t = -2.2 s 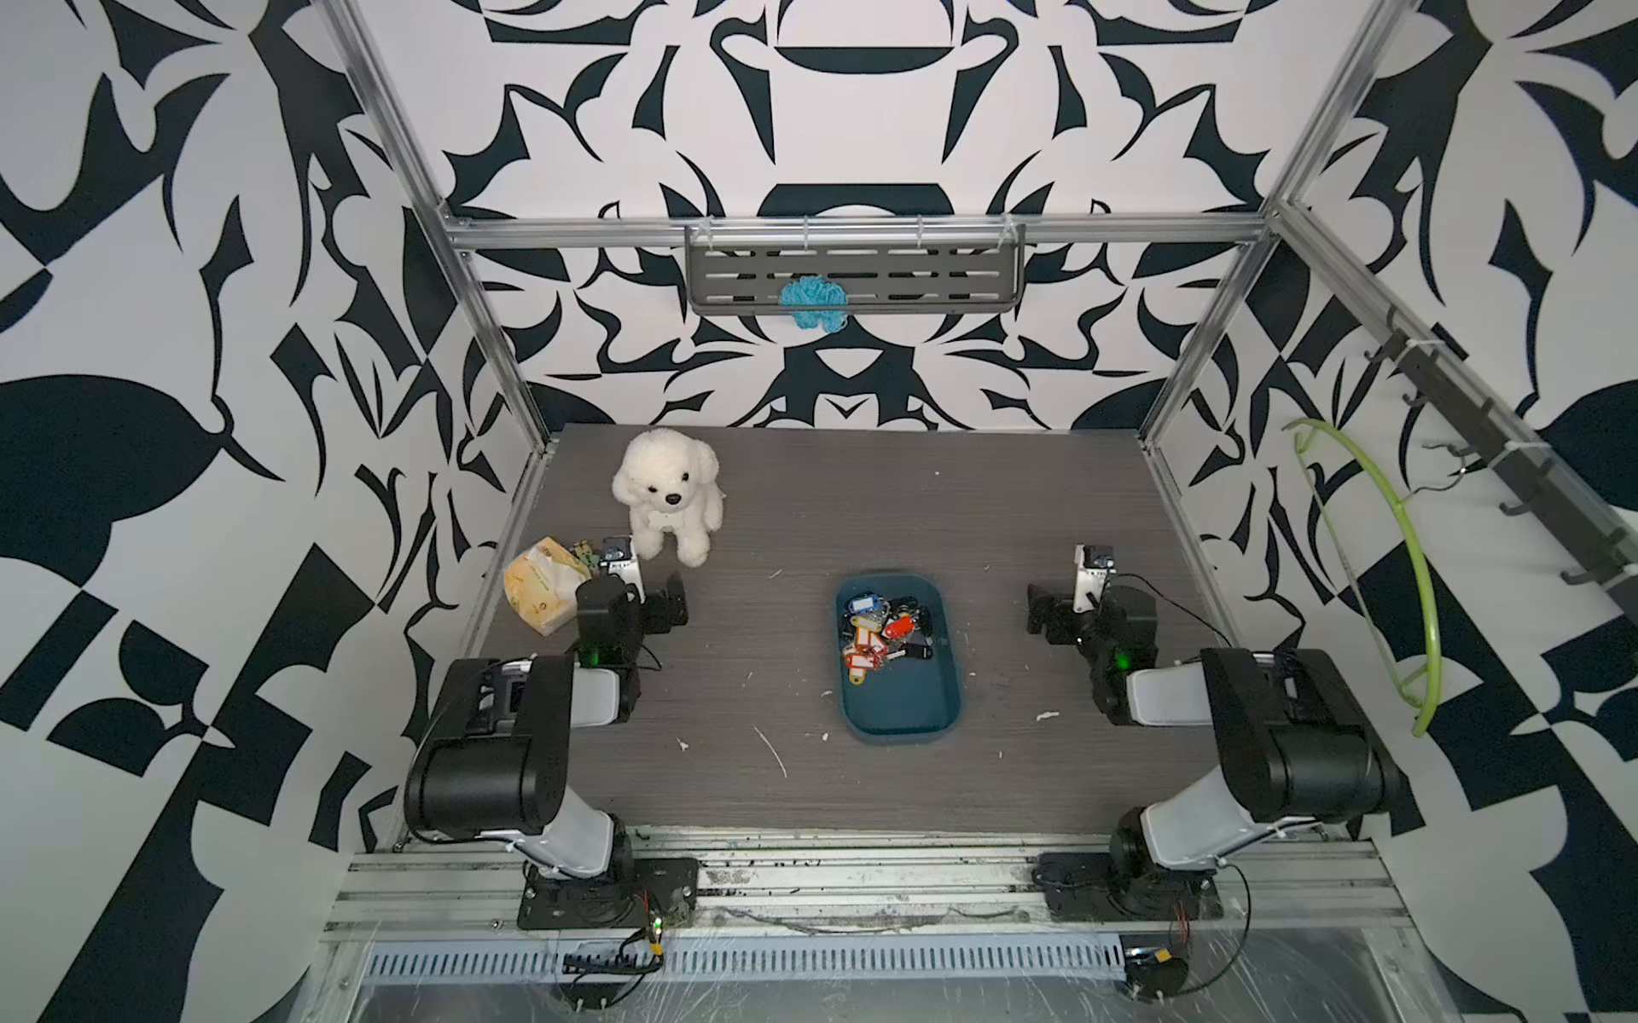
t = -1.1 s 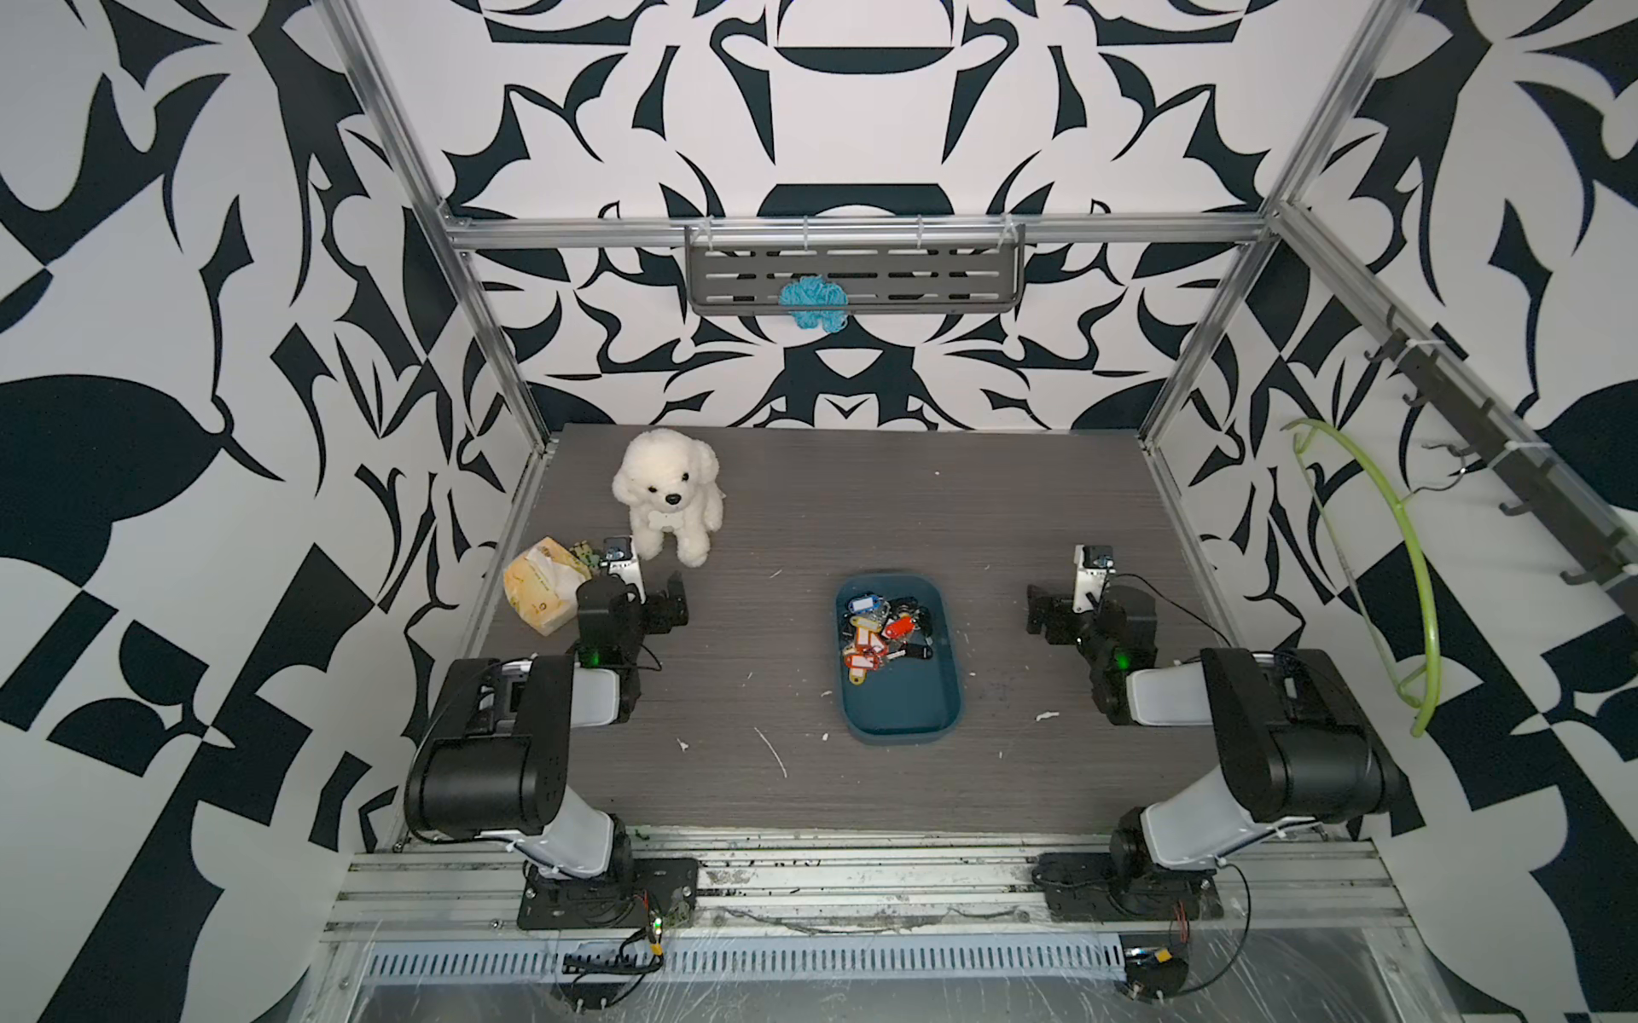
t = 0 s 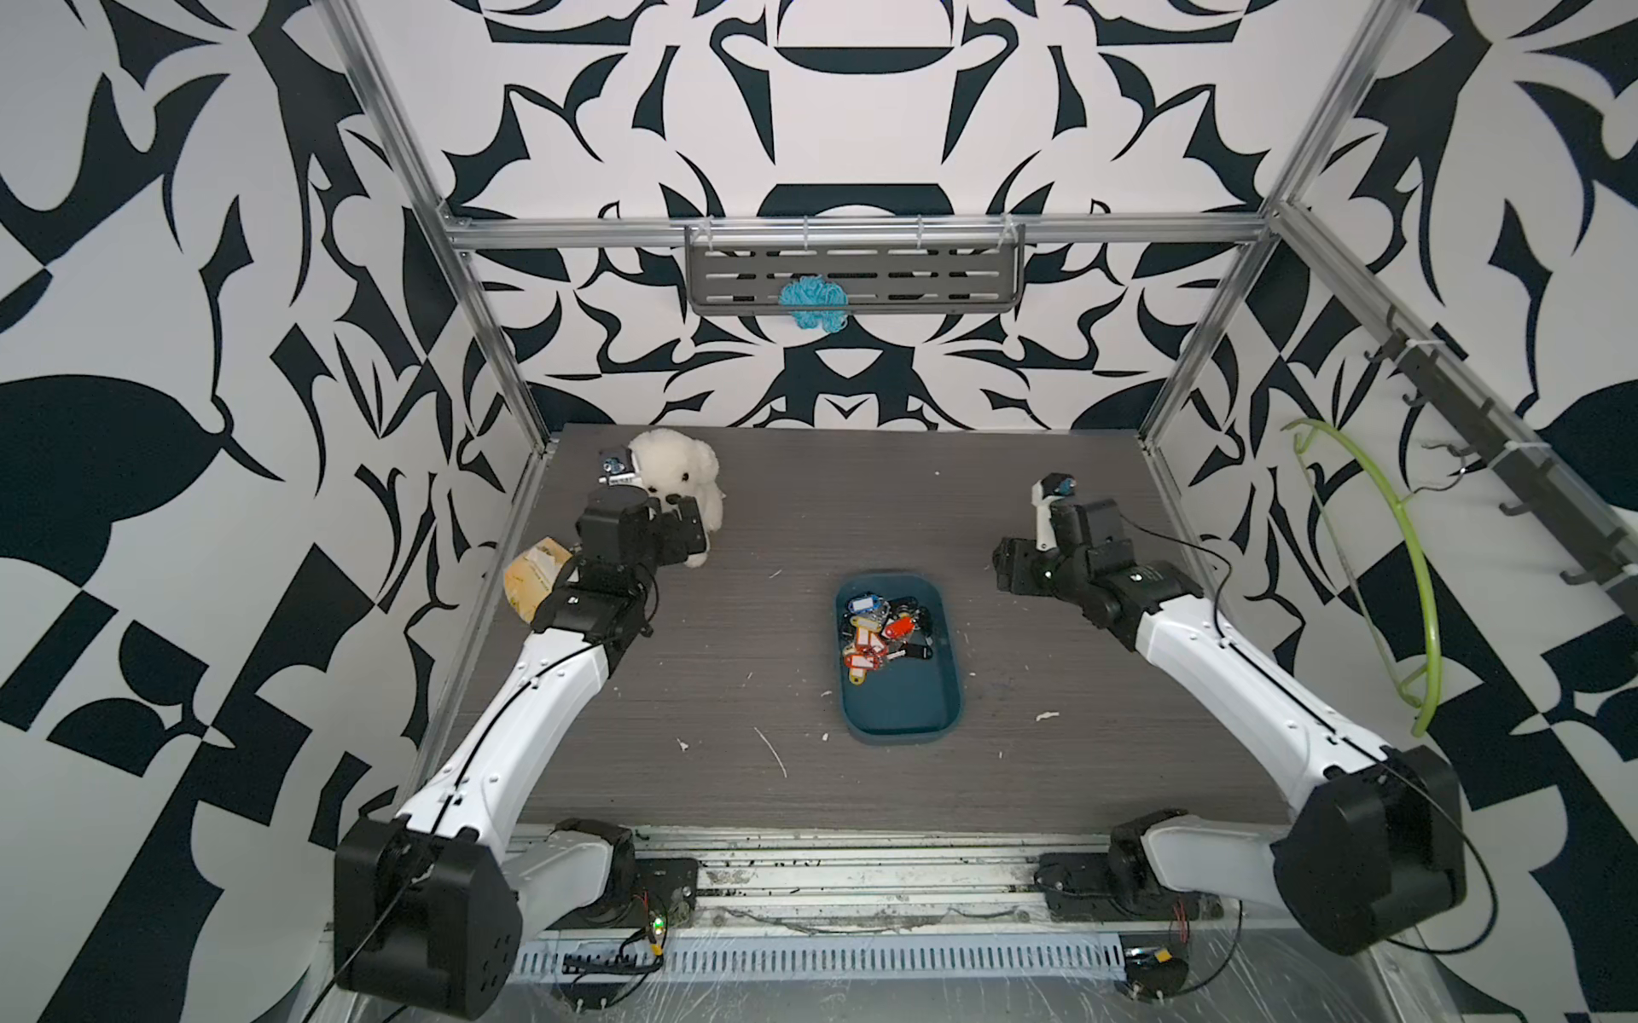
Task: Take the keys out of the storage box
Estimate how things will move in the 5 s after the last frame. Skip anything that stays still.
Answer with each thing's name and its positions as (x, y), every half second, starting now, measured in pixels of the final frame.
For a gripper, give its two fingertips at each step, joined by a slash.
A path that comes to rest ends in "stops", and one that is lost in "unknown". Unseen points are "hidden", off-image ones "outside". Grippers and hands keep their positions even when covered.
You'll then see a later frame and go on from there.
key with yellow tag: (909, 614) (909, 614) (909, 614) (909, 614) (909, 614) (909, 614) (909, 614) (913, 612) (925, 601) (948, 595) (983, 611)
robot's left gripper: (620, 513)/(690, 501) (670, 566)/(740, 561) (688, 583)/(757, 582) (698, 586)/(767, 588) (701, 588)/(770, 591) (703, 589)/(771, 593) stops
robot's right gripper: (997, 555)/(1040, 559) (914, 592)/(942, 592) (880, 597)/(908, 596) (885, 604)/(913, 601) (893, 607)/(923, 602) (892, 614)/(920, 608) (899, 613)/(911, 610) (910, 616)/(910, 616) (914, 582)/(914, 582) (982, 585)/(982, 585) (1030, 601)/(1031, 601)

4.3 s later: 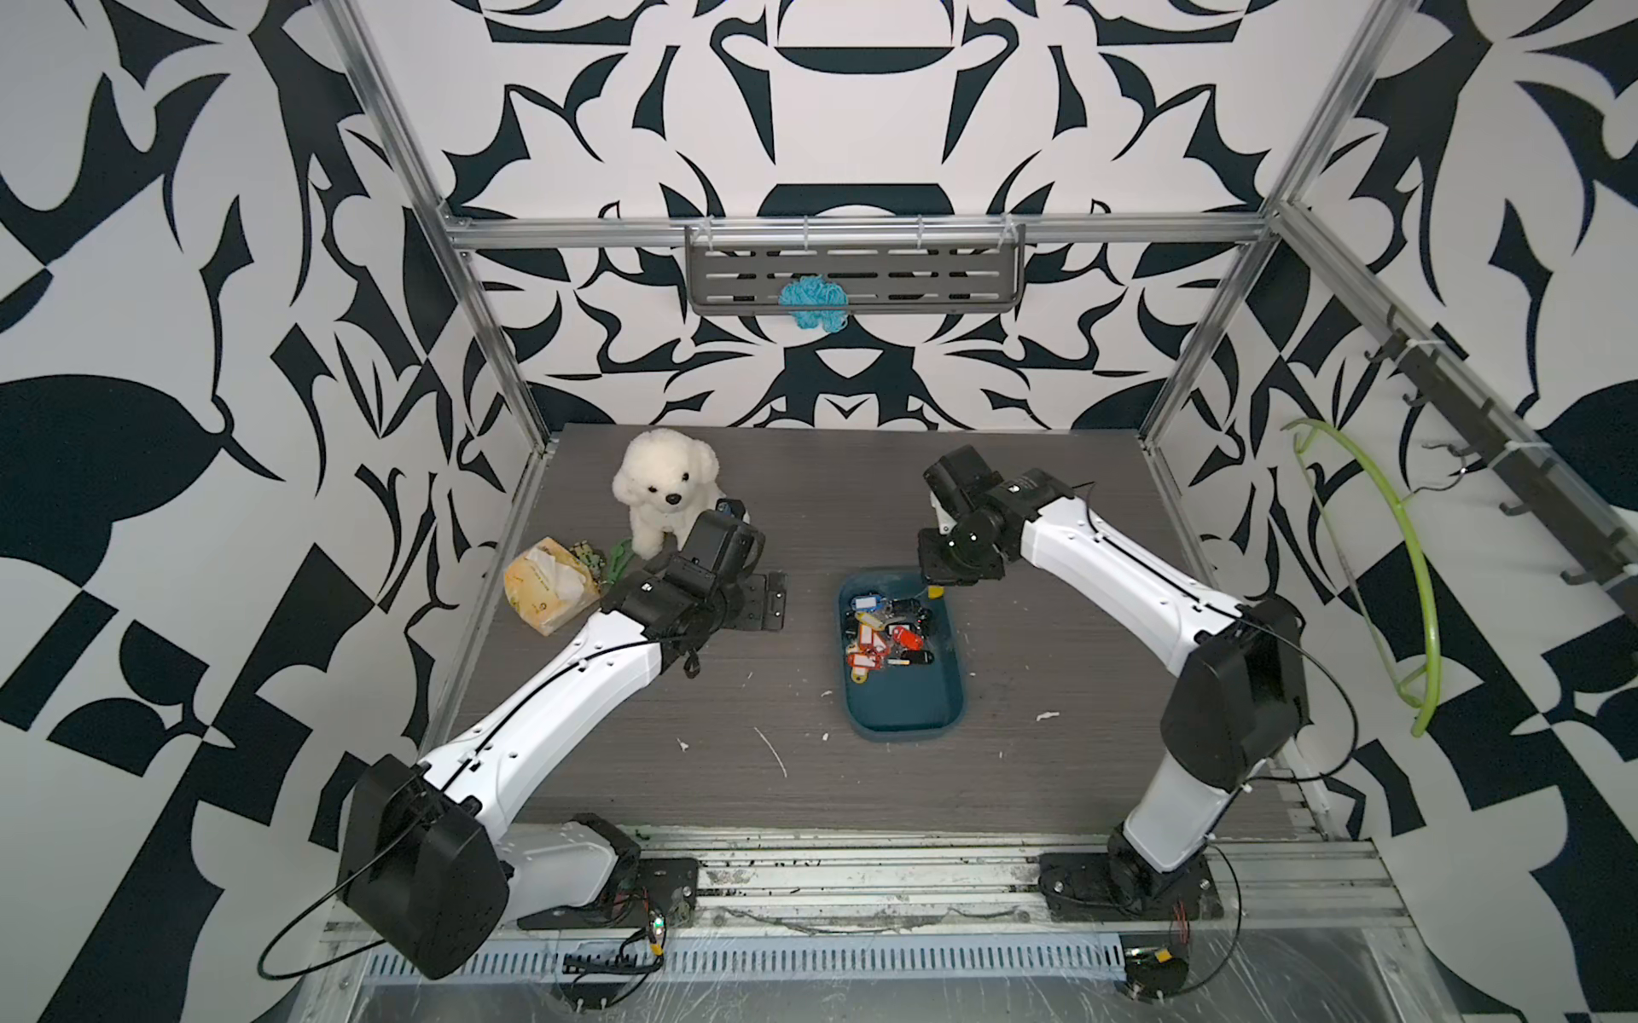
key with yellow tag: (934, 588) (969, 605) (1004, 621) stops
robot's left gripper: (711, 589)/(780, 595) (714, 590)/(783, 596) (717, 590)/(785, 598) (722, 594)/(789, 604) (742, 605)/(807, 619) (751, 610)/(815, 627) (753, 614)/(817, 632) stops
robot's right gripper: (937, 574)/(938, 574) (1025, 596)/(1026, 597) (1017, 610)/(1037, 618) (982, 598)/(1003, 603) (909, 621)/(932, 624) (906, 626)/(925, 628) (909, 620)/(919, 621) (907, 622)/(925, 624) (907, 628)/(920, 629) (915, 621)/(916, 621) (924, 585)/(924, 585)

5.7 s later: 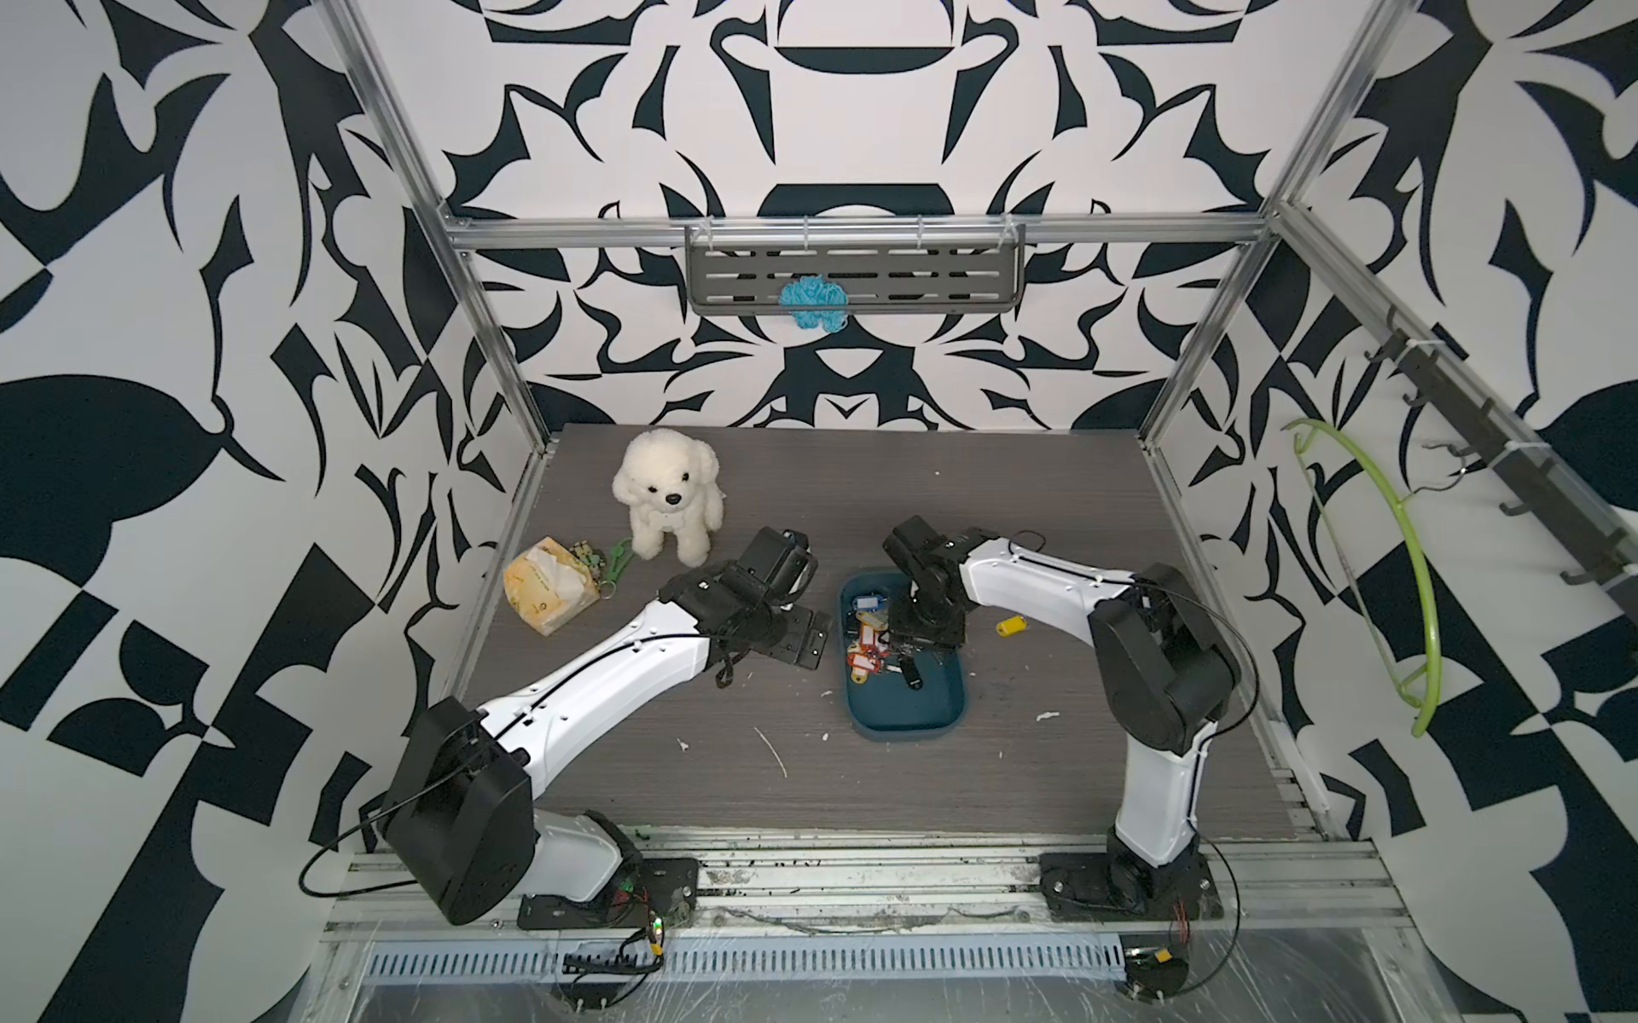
key with red tag: (914, 637) (914, 637) (914, 637) (914, 638) (915, 638) (942, 621) (996, 634) (1031, 679) (1019, 685) stops
robot's right gripper: (895, 642)/(923, 648) (908, 644)/(926, 647) (907, 635)/(918, 637) (912, 640)/(914, 640) (919, 630)/(919, 630) (926, 621)/(926, 621) (1034, 595)/(1035, 595) (1032, 658)/(1060, 670) (976, 636)/(999, 643) (898, 658)/(928, 665) (889, 652)/(905, 656)

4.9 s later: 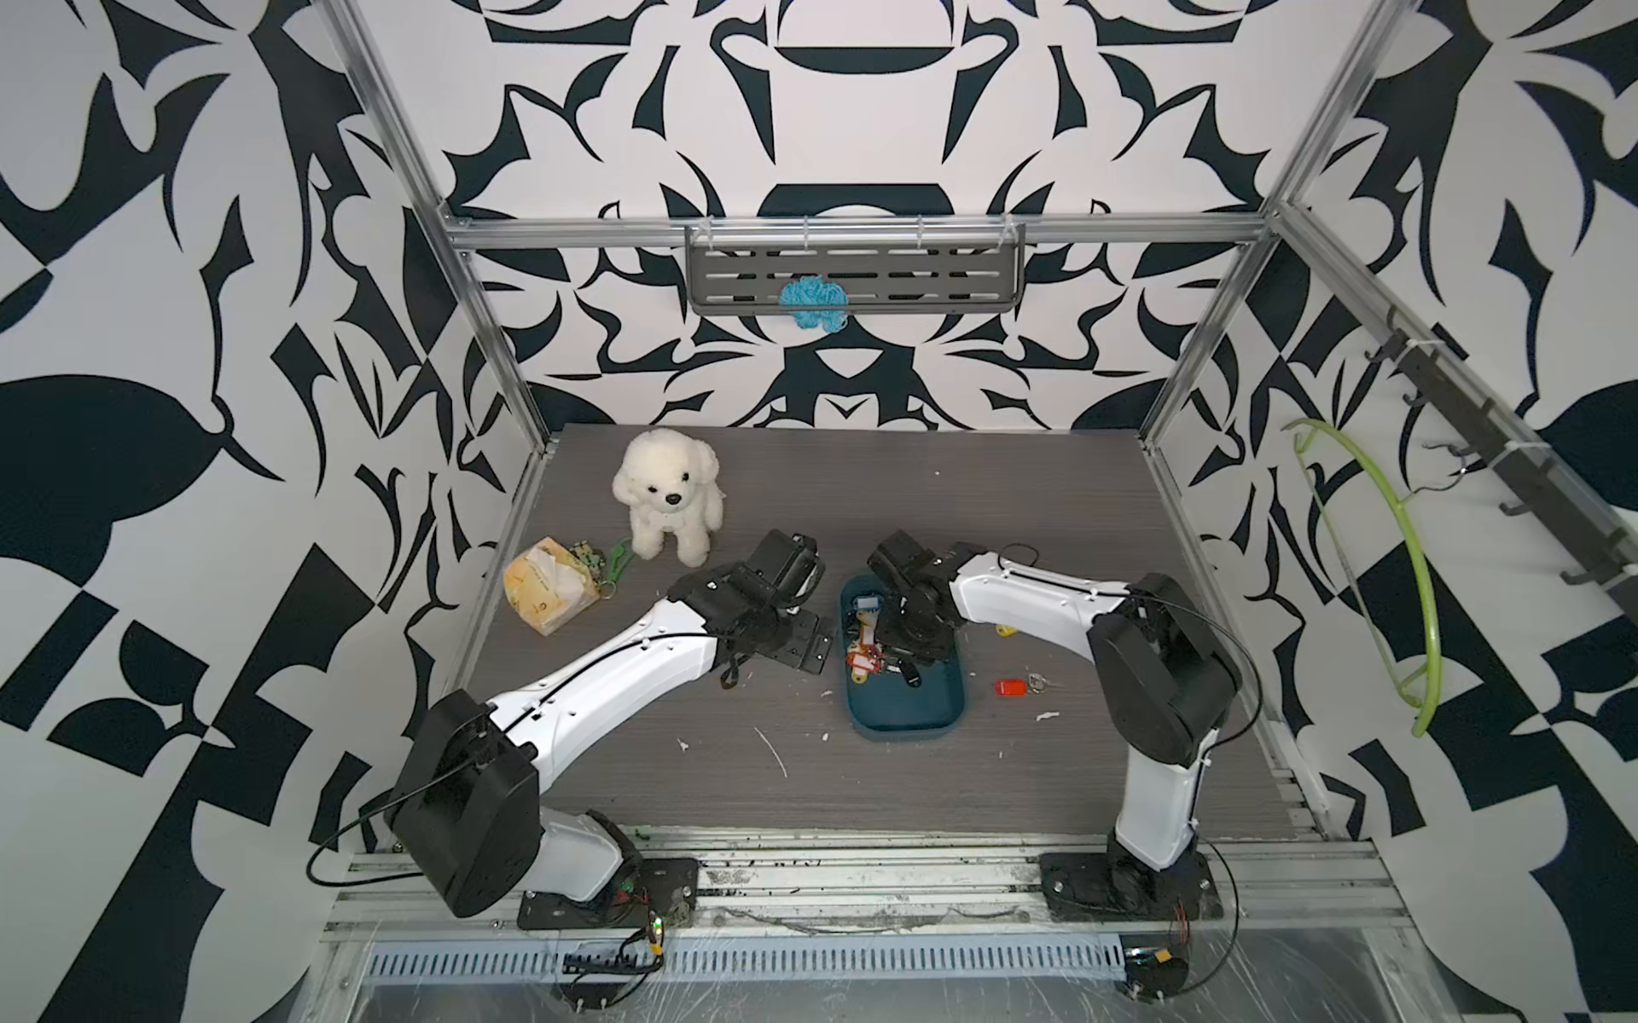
key with black tag: (909, 670) (909, 670) (909, 670) (909, 670) (910, 668) (910, 659) (922, 646) (1041, 641) (1079, 653) (1082, 667) (1083, 670)
robot's left gripper: (762, 621)/(826, 645) (762, 621)/(826, 646) (763, 621)/(826, 646) (764, 621)/(827, 646) (764, 621)/(827, 646) (765, 621)/(828, 647) (765, 621)/(828, 647) (766, 622)/(829, 648) (767, 623)/(829, 650) (783, 604)/(848, 628) (887, 614)/(932, 634)
robot's right gripper: (889, 652)/(905, 657) (900, 651)/(901, 652) (911, 628)/(911, 628) (894, 644)/(911, 648) (891, 658)/(907, 661) (898, 658)/(898, 659) (916, 624)/(916, 624) (1064, 620)/(1064, 621) (1078, 647)/(1085, 651) (1073, 620)/(1103, 636) (1084, 630)/(1107, 643)

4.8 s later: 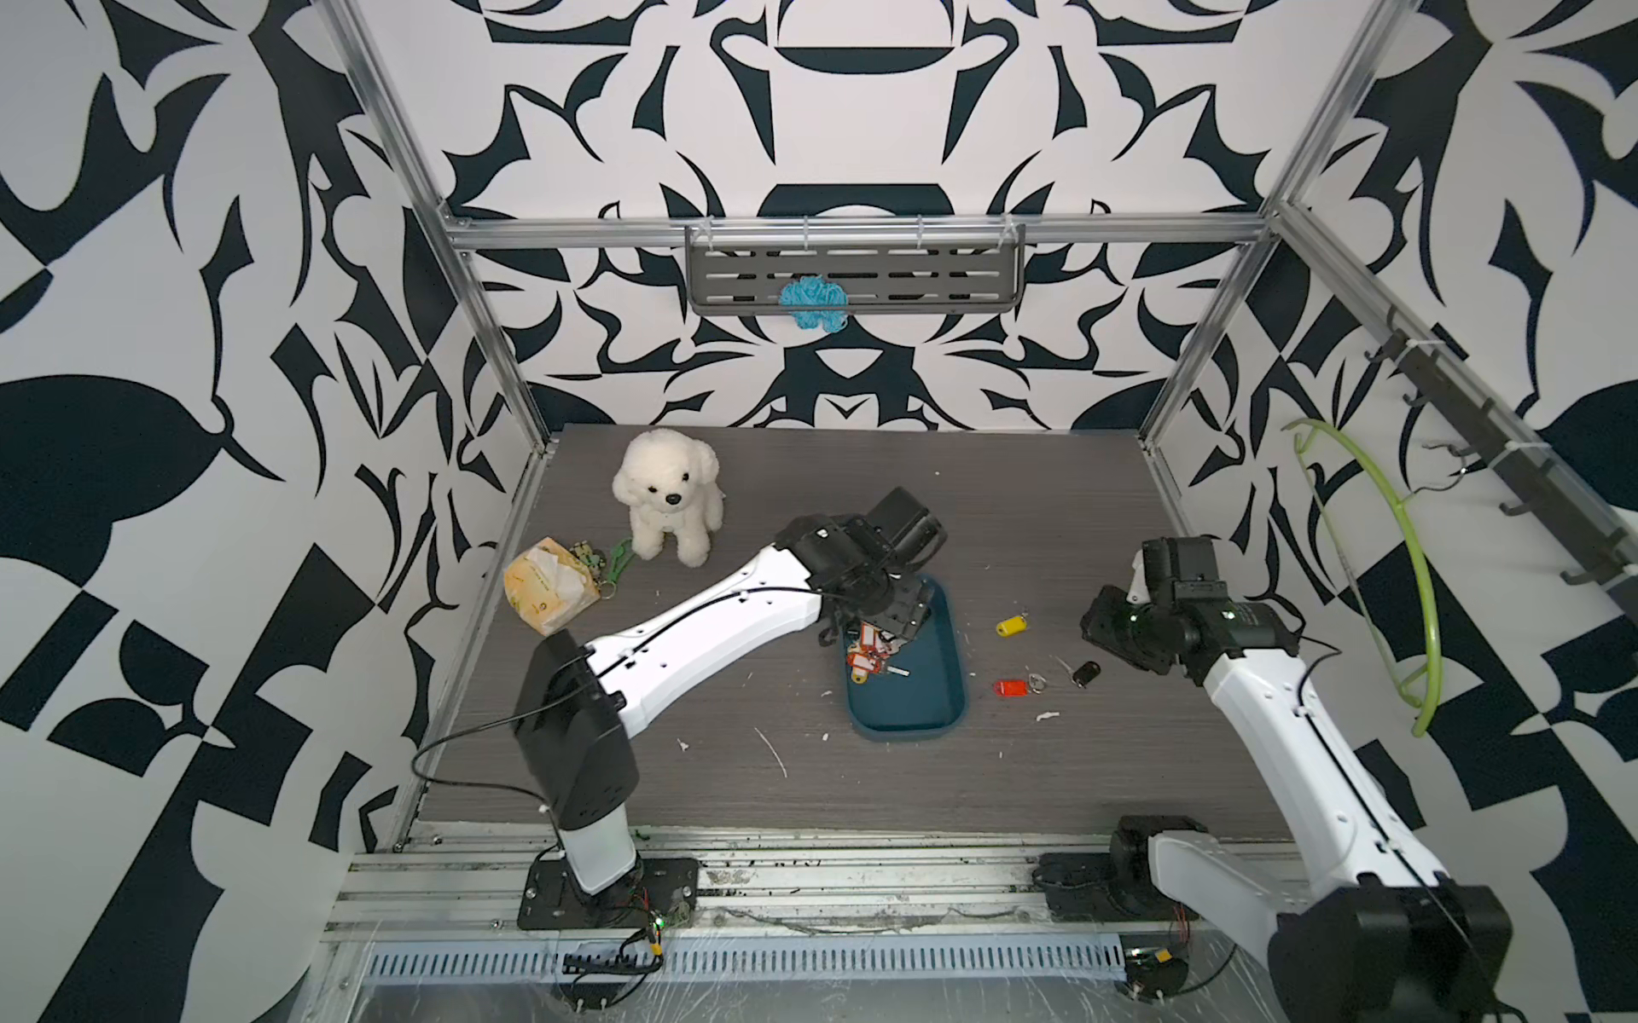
key with red tag: (865, 660) (865, 660) hidden hidden hidden hidden hidden hidden (847, 614) (771, 626) (763, 646)
robot's left gripper: (858, 589)/(912, 612) (883, 647)/(923, 659) (862, 673)/(893, 670) (860, 662)/(887, 655) (867, 663)/(891, 656) (868, 665)/(885, 660) (878, 663)/(880, 663) (884, 645)/(886, 645) (864, 610)/(866, 610) (740, 616)/(741, 615) (756, 629)/(776, 622)

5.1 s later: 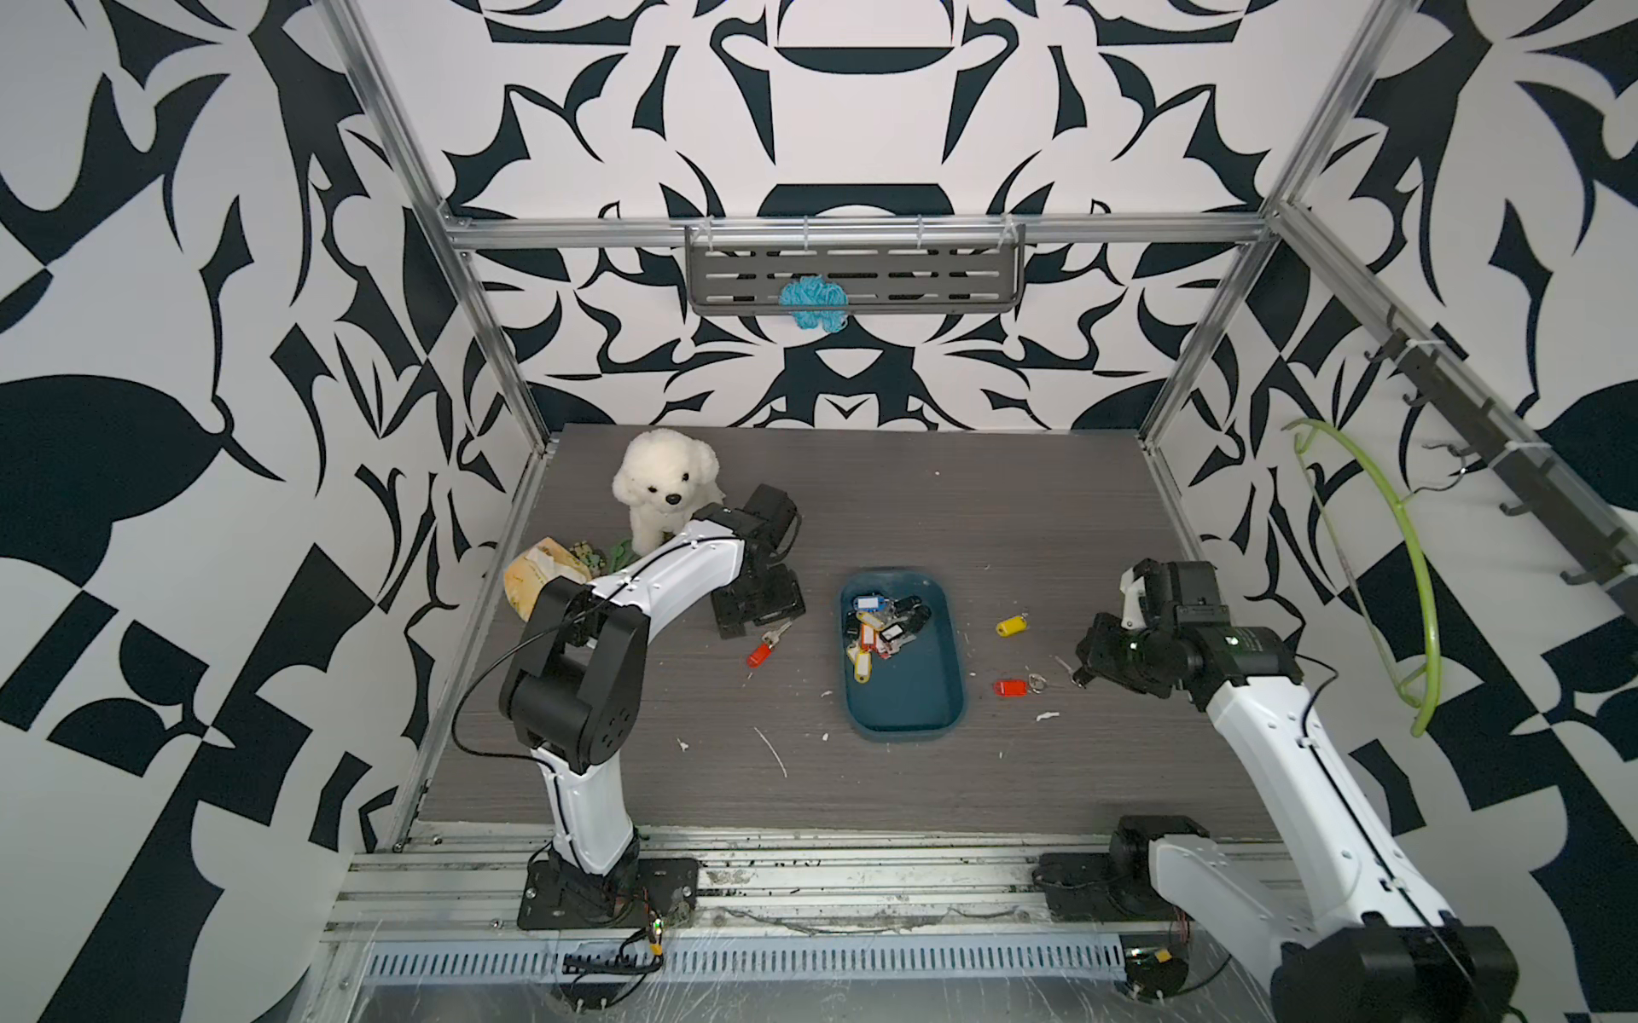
robot's left gripper: (745, 632)/(792, 617) (804, 611)/(846, 612) (888, 630)/(914, 642) (877, 643)/(895, 654) (864, 640)/(881, 649) (867, 637)/(882, 646) (864, 641)/(878, 650) (865, 646)/(876, 653) (869, 651)/(869, 652) (872, 628)/(872, 628) (827, 615)/(828, 615)

